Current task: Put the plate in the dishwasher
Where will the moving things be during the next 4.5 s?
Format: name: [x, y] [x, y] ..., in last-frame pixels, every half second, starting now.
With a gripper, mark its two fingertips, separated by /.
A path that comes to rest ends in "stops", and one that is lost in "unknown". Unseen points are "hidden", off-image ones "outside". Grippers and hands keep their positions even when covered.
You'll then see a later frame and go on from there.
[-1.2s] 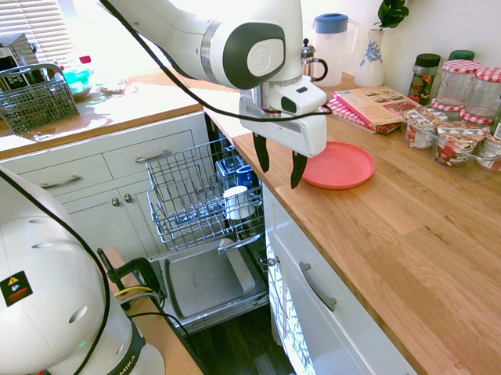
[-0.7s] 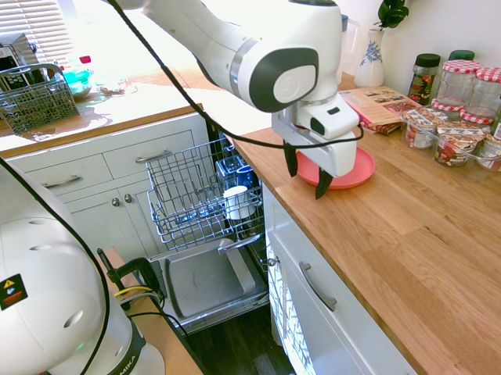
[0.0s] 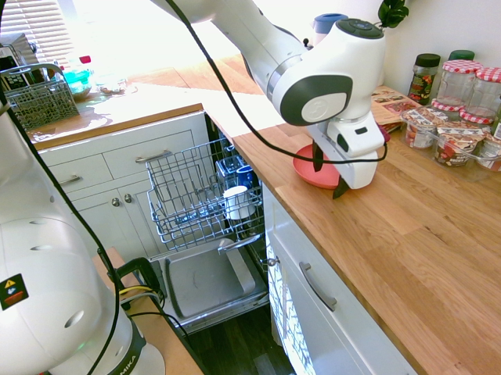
pink plastic plate: [334, 165] [334, 164] [332, 161] [327, 148] [302, 104] [222, 74] [195, 120] [194, 148] [194, 160] [193, 173]
robot gripper: [317, 172]/[334, 198] [321, 173]/[331, 195] [324, 178]/[328, 190] [338, 153]/[341, 163] [325, 92]/[329, 100] [236, 48]/[238, 51] [198, 91]/[196, 95] [192, 121]/[187, 124] [190, 135]/[185, 138] [188, 149]/[183, 152]

